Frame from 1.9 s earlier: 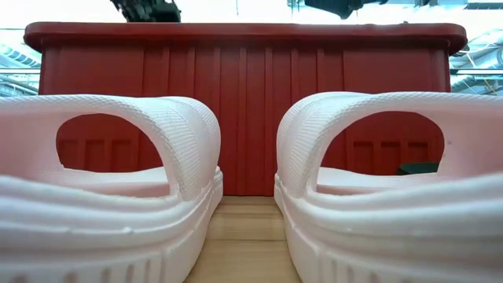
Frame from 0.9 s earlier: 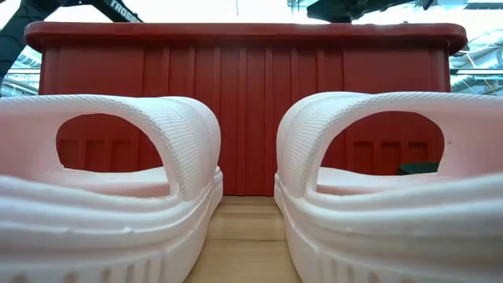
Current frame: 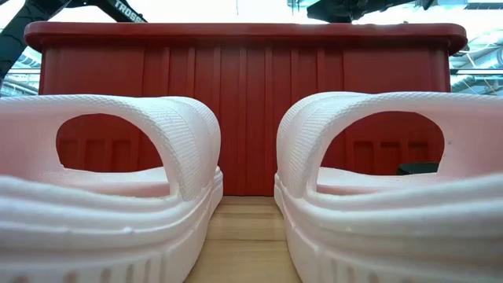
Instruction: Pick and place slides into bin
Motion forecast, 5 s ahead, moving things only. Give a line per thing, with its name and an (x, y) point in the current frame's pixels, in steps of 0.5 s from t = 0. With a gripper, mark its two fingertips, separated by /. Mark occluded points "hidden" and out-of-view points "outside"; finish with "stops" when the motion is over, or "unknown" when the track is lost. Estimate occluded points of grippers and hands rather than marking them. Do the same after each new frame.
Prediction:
red plastic bin: (245, 110) (244, 110) (240, 110) (236, 110) (232, 110) stops
left gripper: (195, 141)/(187, 141) (190, 141)/(182, 141) (187, 140)/(179, 140) (189, 112)/(181, 113) (191, 85)/(183, 86) (193, 63)/(185, 64) outside outside outside outside outside

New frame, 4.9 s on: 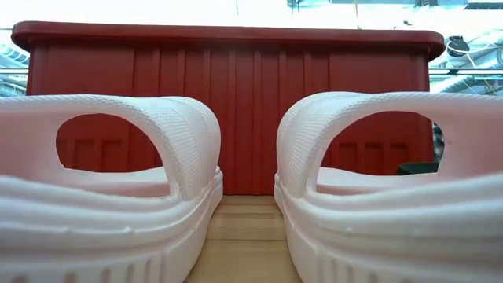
left gripper: outside outside outside outside outside outside outside outside (0, 86)/(53, 82) (3, 164)/(73, 139) (38, 171)/(96, 143)

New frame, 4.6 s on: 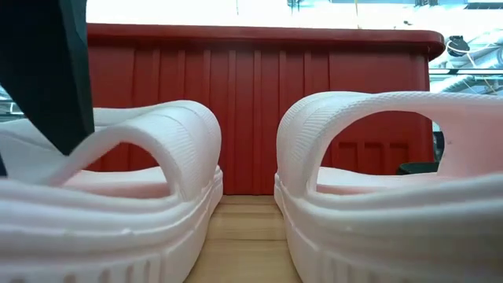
pink slide sandal: (104, 193) (109, 186) (114, 178) (116, 169) (116, 159) (118, 175) (119, 183) (115, 156) (108, 114) (115, 178) (115, 181)
left gripper: (4, 181)/(77, 151) (46, 168)/(101, 140) (89, 156)/(124, 130) (113, 143)/(141, 124) (125, 131)/(152, 121) (130, 148)/(157, 133) (137, 155)/(160, 132) (133, 124)/(155, 108) (118, 83)/(141, 79) (120, 111)/(143, 95) (116, 109)/(146, 97)

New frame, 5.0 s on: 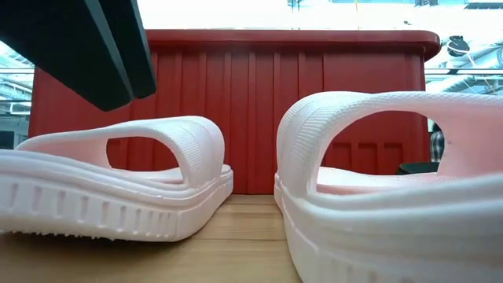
pink slide sandal: (115, 181) (115, 157) (115, 134) (116, 116) (125, 102) (144, 89) (158, 79) (166, 69) (171, 63) hidden hidden
left gripper: (116, 109)/(146, 97) (120, 108)/(149, 97) (124, 107)/(152, 98) (132, 102)/(155, 96) (142, 89)/(161, 84) (155, 64)/(173, 61) (164, 39)/(182, 38) (170, 20)/(186, 19) (173, 8)/(189, 8) outside outside

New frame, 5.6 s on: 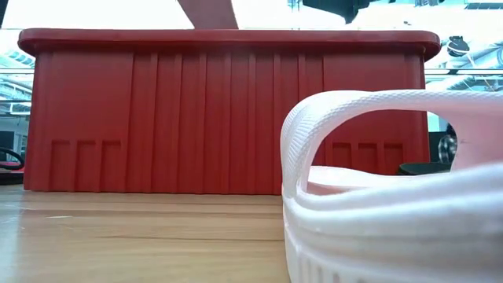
left gripper: outside (206, 51)/(201, 53) (200, 68)/(194, 70) (193, 89)/(186, 91) (188, 102)/(179, 104) (189, 91)/(178, 93) (189, 55)/(178, 59) (183, 24)/(174, 28) outside outside outside

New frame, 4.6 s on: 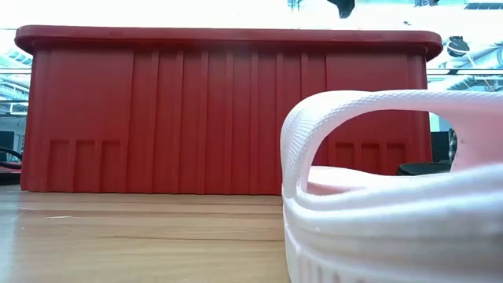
pink slide sandal: (398, 189) (398, 189) (398, 189) (398, 189) (398, 189) (398, 189) (398, 189) (398, 189) (402, 189) (401, 185) (342, 20)
right gripper: outside outside outside outside outside outside (417, 83)/(501, 71) (420, 98)/(501, 98) (429, 103)/(501, 111) (434, 101)/(495, 116) (385, 0)/(424, 0)

